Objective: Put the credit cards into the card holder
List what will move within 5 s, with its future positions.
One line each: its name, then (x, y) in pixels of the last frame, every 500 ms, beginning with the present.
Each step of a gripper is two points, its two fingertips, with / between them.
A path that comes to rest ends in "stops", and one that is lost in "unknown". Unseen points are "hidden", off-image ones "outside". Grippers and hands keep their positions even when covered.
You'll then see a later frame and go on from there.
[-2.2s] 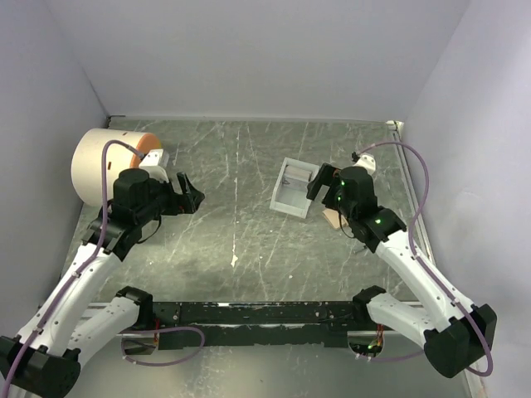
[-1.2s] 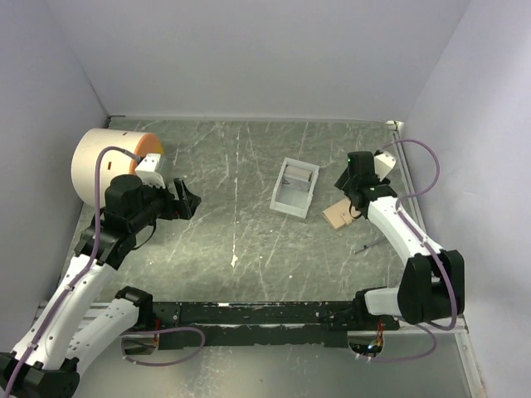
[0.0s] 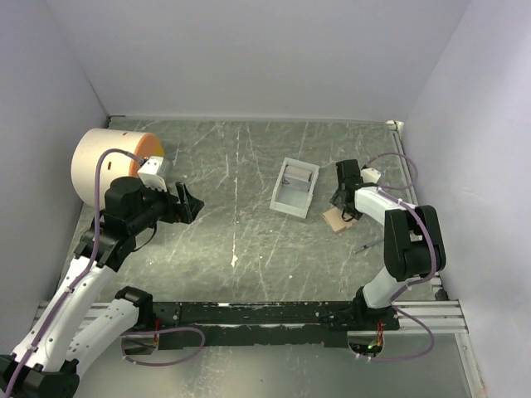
tan card holder: (339, 218) (326, 234) (299, 249) (277, 256) (276, 256) (275, 256) (275, 256) (269, 249) (260, 240) (237, 247) (226, 255)
robot's left gripper: (179, 198)/(202, 202) (179, 198)/(202, 202) (179, 199)/(202, 201) (183, 210)/(205, 208) (184, 212)/(205, 210) (183, 212)/(205, 210) (183, 213)/(205, 210) (186, 215)/(207, 212) (207, 229)/(223, 225) (227, 236)/(238, 232) (207, 231)/(222, 225)
robot's right gripper: (340, 205)/(353, 214) (325, 220)/(339, 226) (299, 236)/(312, 240) (264, 238)/(277, 239) (272, 243)/(283, 244) (275, 248)/(285, 249) (278, 251)/(283, 251) (280, 249)/(281, 249) (268, 236)/(269, 236) (252, 230)/(253, 230) (241, 240)/(247, 239)

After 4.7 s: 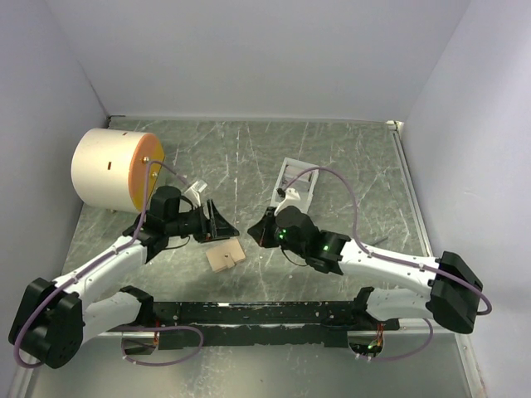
tan card holder: (226, 255) (226, 255) (225, 256) (232, 254) (237, 248) (237, 243) (237, 241) (235, 242) (230, 235) (229, 232) (230, 230)
robot's left gripper: (229, 237)/(238, 233) (189, 222)/(205, 215) (158, 216)/(176, 207) (157, 219)/(175, 210) (192, 238)/(207, 231) (220, 241)/(232, 236) (232, 241)/(232, 241) (228, 244)/(228, 244) (225, 234)/(225, 234) stops
robot's right gripper: (249, 230)/(250, 230) (231, 250)/(241, 248) (219, 256)/(230, 252) (232, 254)/(235, 252) (243, 245)/(245, 243) (242, 240)/(244, 238) (240, 243)/(242, 241) (244, 239)/(246, 238) (228, 236)/(243, 236) (237, 239)/(248, 242) (247, 243)/(252, 245)

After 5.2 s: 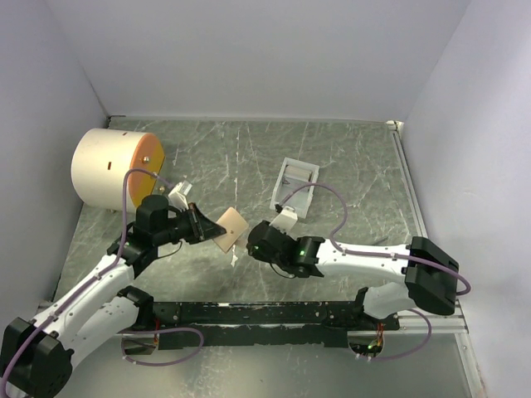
tan card holder: (230, 230) (231, 232) (232, 231) (240, 244) (247, 256) (241, 255) (235, 256) (240, 256) stops
robot's left gripper: (224, 230)/(224, 230) (225, 234)/(225, 234) (226, 232)/(226, 232) (215, 242)/(224, 238) (212, 246)/(223, 241) (213, 246)/(225, 241) (213, 247)/(224, 242) (213, 253)/(222, 249) (216, 258)/(223, 254) (222, 252)/(226, 250) (227, 251)/(231, 249)
robot's right gripper: (249, 244)/(253, 246) (247, 240)/(254, 243) (248, 242)/(249, 242) (255, 243)/(256, 244) (259, 244)/(261, 244) (250, 242)/(251, 243) (252, 242)/(253, 242) (273, 251)/(275, 251) (277, 254)/(278, 254) (268, 243)/(278, 244) (240, 244)/(248, 245)

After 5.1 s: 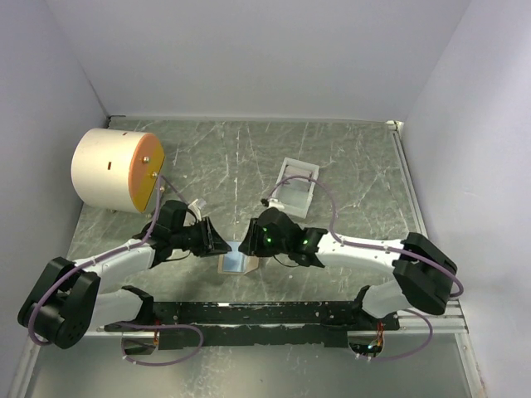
tan card holder: (240, 257) (244, 258) (248, 258) (252, 258) (256, 257) (256, 257) (254, 259) (250, 262) (247, 263) stops
robot's left gripper: (227, 251)/(231, 249) (230, 252)/(234, 251) (240, 247)/(244, 246) (254, 259)/(258, 258) (257, 249)/(262, 248) (254, 252)/(259, 251) (234, 255)/(242, 254) (232, 254)/(244, 252) (229, 256)/(243, 253) (228, 256)/(242, 253) (226, 259)/(240, 256)
robot's right gripper: (240, 248)/(248, 248) (253, 253)/(261, 253) (260, 248)/(268, 247) (271, 205)/(280, 204) (263, 205)/(273, 205) (266, 210)/(279, 208) (268, 243)/(280, 241) (268, 264)/(272, 263) stops

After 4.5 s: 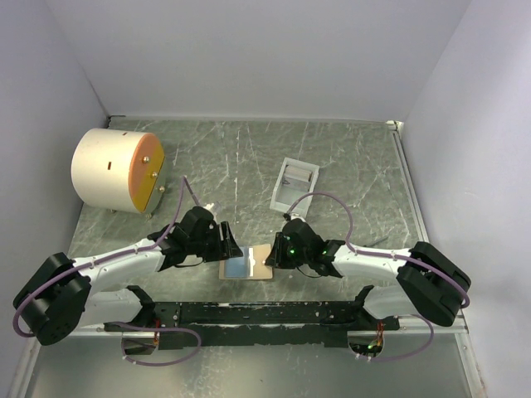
robot's left gripper: (228, 256)/(242, 253) (226, 259)/(240, 256) (228, 259)/(242, 256) (233, 257)/(246, 254) (245, 255)/(256, 252) (253, 254)/(263, 251) (244, 244)/(256, 242) (226, 247)/(239, 245) (219, 253)/(232, 251) stops
robot's right gripper: (266, 262)/(270, 262) (266, 263)/(269, 263) (266, 263)/(269, 264) (265, 264)/(269, 264) (262, 264)/(270, 264) (274, 251)/(288, 252) (282, 221)/(299, 222) (288, 181)/(304, 176) (293, 185)/(304, 175) (294, 183)/(302, 173) (298, 181)/(303, 173)

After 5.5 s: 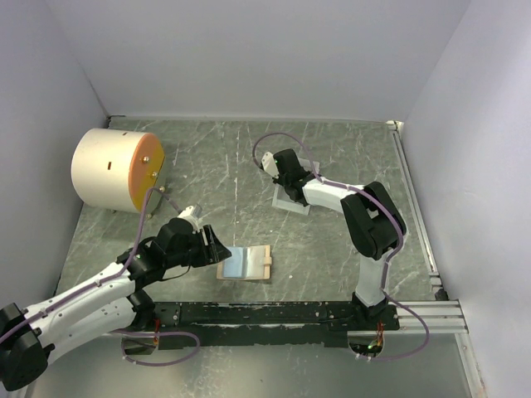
grey credit card: hidden hidden hidden hidden (258, 201) (252, 239) (252, 245) (252, 251) (252, 255) stops
robot's left gripper: (217, 255)/(230, 253) (218, 255)/(231, 252) (219, 255)/(232, 252) (217, 256)/(230, 253) (218, 259)/(219, 259) (216, 265)/(216, 265) (216, 269)/(216, 269) (217, 272)/(217, 272) stops
robot's right gripper: (299, 179)/(302, 174) (300, 175)/(302, 172) (297, 175)/(298, 174) (286, 169)/(287, 168) (256, 206)/(257, 206) (253, 241)/(254, 241) (251, 250)/(252, 250) (253, 256)/(254, 256) stops

